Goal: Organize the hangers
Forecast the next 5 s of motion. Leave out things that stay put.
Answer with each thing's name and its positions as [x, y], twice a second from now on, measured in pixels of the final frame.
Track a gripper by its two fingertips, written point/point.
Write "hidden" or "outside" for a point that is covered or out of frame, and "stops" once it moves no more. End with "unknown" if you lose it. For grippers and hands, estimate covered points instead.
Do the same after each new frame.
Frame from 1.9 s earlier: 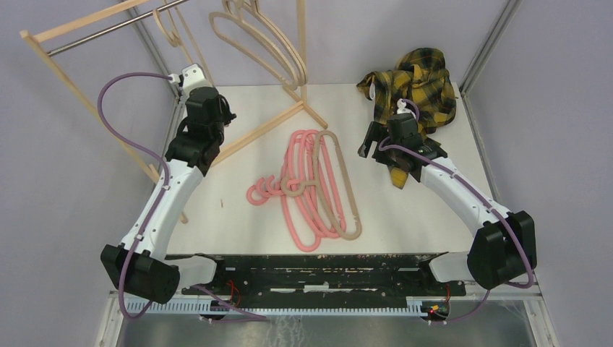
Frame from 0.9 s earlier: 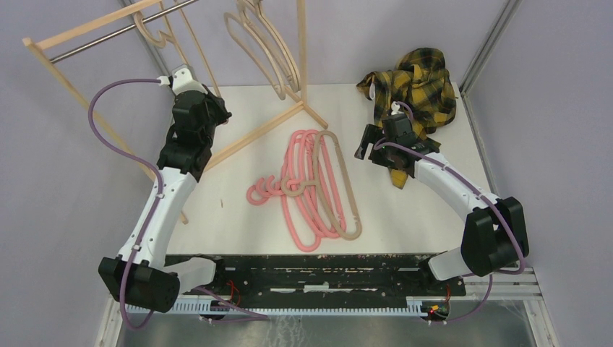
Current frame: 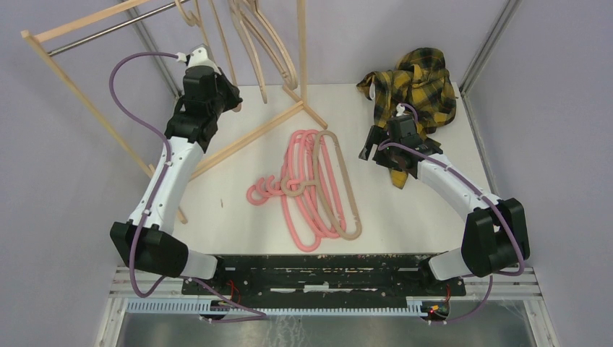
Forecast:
beige hanger: [216, 48] [232, 47] [229, 50] [216, 54] [232, 55] [227, 50] stops
beige hanger: [329, 185] [329, 185] [329, 185] [329, 185] [329, 185] [330, 185] [332, 185] [308, 149] [297, 151] [294, 148] [257, 153]
robot's left gripper: [237, 90]/[238, 90] [250, 89]/[251, 89] [241, 100]/[265, 96] [236, 135]/[262, 133] [240, 164]/[264, 163] [241, 168]/[265, 167] [248, 168]/[270, 169] [284, 175]/[304, 182] [285, 177]/[308, 182] [300, 185]/[300, 185] [268, 189]/[269, 189]
robot's right gripper: [361, 155]/[383, 162] [360, 155]/[382, 162] [359, 155]/[382, 162] [345, 159]/[367, 163] [310, 159]/[328, 159] [313, 167]/[317, 167] [322, 159]/[322, 159] [304, 123]/[304, 123] [293, 125]/[293, 125] [291, 120]/[292, 121] [340, 130]/[354, 140]

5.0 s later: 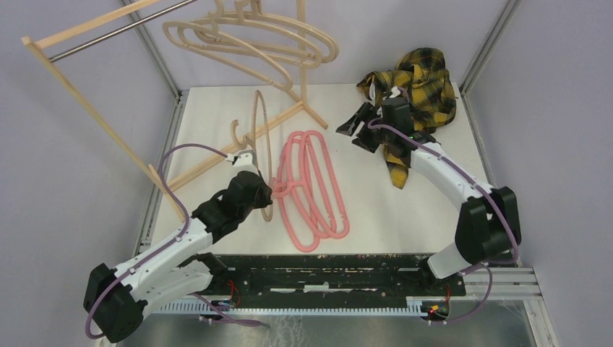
beige hanger: [228, 51] [232, 53] [228, 52] [230, 53] [228, 52] [233, 52] [248, 50] [249, 48] [245, 48] stops
beige hanger: [257, 153] [215, 120] [188, 91] [185, 68] [182, 55] [194, 46] [224, 44] [221, 50] [215, 57] [222, 56] [223, 60]
robot's left gripper: [269, 189]/[270, 189] [239, 164]/[240, 164] [214, 131]/[215, 130] [210, 99]/[211, 99] [203, 89]/[204, 89] [216, 81]/[217, 81] [240, 77]/[241, 77] [226, 87]/[255, 82] [215, 117]/[246, 114] [227, 158]/[254, 156] [235, 176]/[261, 173]
robot's right gripper: [337, 130]/[351, 141] [353, 141]/[371, 149] [358, 144]/[376, 152] [361, 144]/[379, 152] [362, 144]/[380, 152] [363, 144]/[380, 152] [362, 144]/[379, 152] [362, 145]/[381, 154] [358, 147]/[377, 155] [309, 168]/[327, 167] [294, 180]/[308, 177]

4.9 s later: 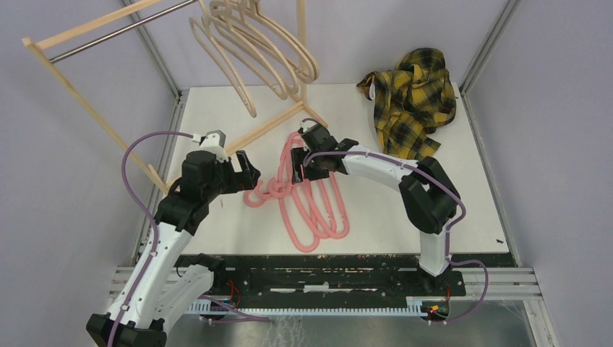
pink hanger: [317, 186] [316, 181] [313, 176] [313, 176] [314, 177] [323, 174] [308, 158] [299, 160] [282, 161] [255, 161] [197, 119]
robot's left gripper: [233, 175]/[259, 172] [238, 177]/[263, 174] [241, 177]/[265, 175] [243, 176]/[267, 174] [245, 178]/[269, 177] [250, 179]/[272, 179] [278, 189]/[299, 193] [292, 187]/[313, 192] [300, 195]/[300, 195] [268, 197]/[269, 197] [230, 161]/[230, 161]
robot's right gripper: [294, 180]/[309, 178] [297, 177]/[309, 175] [304, 170]/[305, 170] [296, 162]/[310, 160] [294, 161]/[302, 160] [310, 160]/[312, 160] [308, 126]/[309, 127] [292, 134]/[293, 135] [290, 132]/[291, 134] [328, 137]/[345, 148] [345, 149]/[367, 155]

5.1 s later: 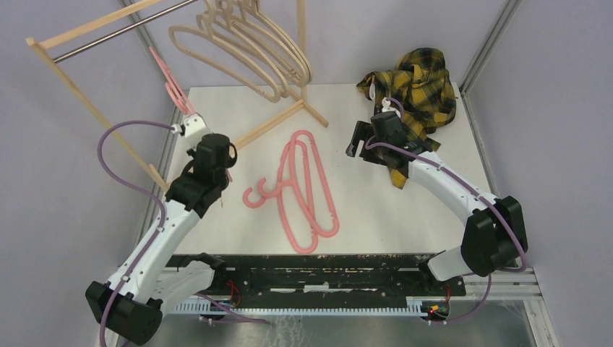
pink hanger: [190, 113] [182, 67] [182, 58] [183, 50] [208, 47] [205, 54] [207, 59] stops
robot's left gripper: [219, 150]/[219, 150] [207, 96]/[208, 96] [200, 91]/[201, 91] [201, 84]/[202, 84] [222, 82]/[224, 81] [214, 92]/[245, 87] [211, 110]/[243, 107] [226, 147]/[254, 147] [236, 174]/[261, 173] [237, 172]/[262, 171] [242, 174]/[266, 174]
robot's right gripper: [348, 150]/[370, 156] [354, 149]/[377, 155] [357, 148]/[379, 155] [358, 148]/[380, 154] [356, 150]/[378, 156] [355, 150]/[377, 157] [352, 153]/[374, 158] [308, 168]/[329, 165] [281, 184]/[299, 179] [286, 187]/[302, 181] [297, 181]/[297, 181]

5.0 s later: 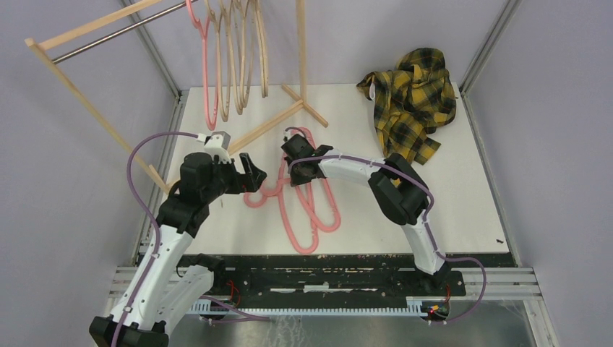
beige hanger: [220, 57] [234, 54] [229, 55] [227, 55] [228, 55] [227, 55] [228, 55] [229, 55] stops
pink hanger: [208, 61] [216, 59] [213, 59] [214, 59] [215, 59] [215, 59] [215, 59] [216, 58] stops
pink hanger: [304, 181] [298, 146] [281, 152] [279, 151] [242, 153] [206, 137] [186, 92] [186, 70] [186, 64] [187, 60] [198, 58]
robot's left gripper: [242, 174]/[266, 174] [268, 187]/[290, 189] [271, 188]/[294, 190] [280, 190]/[281, 190] [257, 198]/[258, 198] [225, 179]/[226, 178] [203, 137]/[203, 137] [208, 117]/[209, 117] [204, 109]/[205, 109] [208, 104]/[209, 103] [221, 93]/[222, 93]
robot's right gripper: [296, 182]/[296, 182] [294, 134]/[294, 134] [274, 143]/[274, 143] [270, 141]/[270, 141] [305, 145]/[322, 153] [325, 158]/[345, 163] [329, 158]/[349, 163] [334, 157]/[354, 163] stops

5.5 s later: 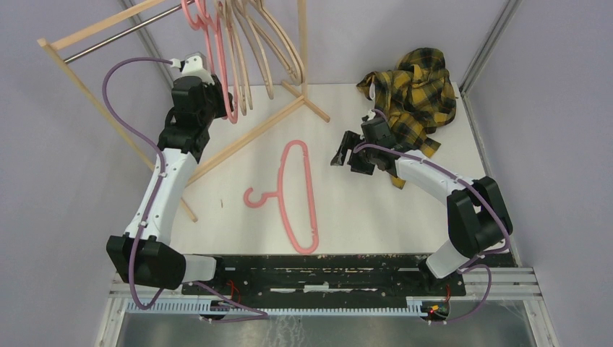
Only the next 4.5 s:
pink hanger: [292, 197] [292, 197] [292, 197] [292, 197] [293, 196] [308, 177] [311, 173] stops
robot's left gripper: [225, 97]/[231, 95] [217, 121]/[244, 116] [223, 156]/[249, 153] [228, 172]/[252, 167] [226, 176]/[250, 171] [237, 182]/[259, 180] [244, 189]/[264, 187] stops
robot's right gripper: [332, 162]/[350, 168] [330, 164]/[349, 170] [285, 191]/[304, 186] [275, 218]/[293, 208] [281, 212]/[287, 208] [303, 180]/[303, 180] [274, 154]/[286, 158] [288, 148]/[304, 148] [303, 156]/[313, 156] [308, 156]/[308, 156]

